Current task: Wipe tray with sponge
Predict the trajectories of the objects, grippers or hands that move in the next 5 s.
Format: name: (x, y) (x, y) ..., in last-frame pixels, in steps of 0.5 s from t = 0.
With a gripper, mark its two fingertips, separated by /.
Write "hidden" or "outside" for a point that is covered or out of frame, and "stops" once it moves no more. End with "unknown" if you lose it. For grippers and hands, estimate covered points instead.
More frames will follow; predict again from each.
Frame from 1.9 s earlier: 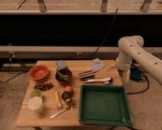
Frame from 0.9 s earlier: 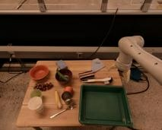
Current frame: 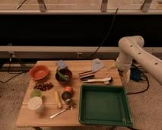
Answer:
robot's right gripper: (125, 83)/(109, 74) (122, 84)/(106, 75) (108, 84)/(92, 75) (90, 82)/(75, 75) (74, 79)/(59, 74) (73, 79)/(58, 74) (76, 76)/(61, 71) (76, 70)/(62, 64) (77, 68)/(64, 61) (73, 67)/(60, 62) (71, 68)/(57, 65)

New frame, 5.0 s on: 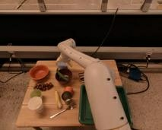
blue sponge: (62, 65) (62, 65) (62, 65) (62, 66) (62, 66) (62, 65) (62, 65) (64, 68) (68, 76) (72, 82) (75, 85)
robot's right gripper: (71, 68)/(57, 65) (70, 65)/(56, 64) (69, 66)/(56, 65) (69, 67)/(55, 67) (67, 68)/(58, 69) (62, 66)/(60, 66) (61, 65)/(60, 65) (64, 69)/(63, 69) (69, 75)/(68, 75) (75, 87)/(74, 86) (76, 87)/(75, 87)

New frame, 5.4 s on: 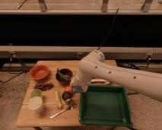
blue sponge: (77, 88) (86, 101) (93, 109) (96, 110) (96, 107) (95, 105) (91, 106) (96, 110) (106, 112) (104, 107) (102, 105)
robot's right gripper: (77, 90)/(76, 89) (87, 102)/(86, 102) (93, 111)/(92, 110) (99, 113)/(98, 112) (106, 112)/(104, 111) (99, 106)/(98, 105) (89, 106)/(88, 106) (93, 111)/(92, 111) (107, 113)/(106, 113) (107, 108)/(106, 108) (94, 105)/(93, 104)

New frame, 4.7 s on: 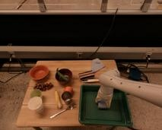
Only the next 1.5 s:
blue sponge: (102, 104) (102, 106) (101, 108) (101, 108)
robot's right gripper: (103, 106)/(102, 105) (91, 105)/(89, 105) (97, 111)/(85, 106) (113, 113)/(95, 105)

